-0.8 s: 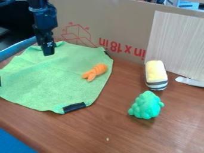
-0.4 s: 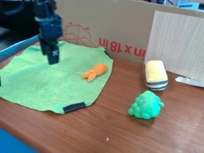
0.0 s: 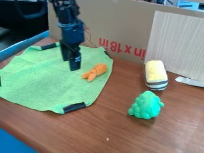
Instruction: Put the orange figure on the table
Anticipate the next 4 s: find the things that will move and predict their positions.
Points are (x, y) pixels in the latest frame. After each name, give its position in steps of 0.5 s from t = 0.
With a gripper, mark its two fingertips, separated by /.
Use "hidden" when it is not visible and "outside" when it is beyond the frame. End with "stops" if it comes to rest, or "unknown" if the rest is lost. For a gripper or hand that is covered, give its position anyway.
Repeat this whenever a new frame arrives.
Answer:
orange plush figure: (95, 72) (95, 72) (95, 72) (96, 72) (95, 74) (83, 72) (78, 80) (84, 103) (89, 126)
green cloth: (56, 77) (56, 77) (56, 77) (56, 76) (56, 78) (53, 82) (50, 84) stops
black robot gripper: (76, 70)/(66, 61) (89, 71)/(78, 61) (99, 72)/(88, 63) (97, 74)/(90, 69) (95, 77)/(90, 73) (81, 75)/(76, 72) (74, 84)/(70, 81) (78, 108)/(75, 104) (82, 133)/(80, 128)

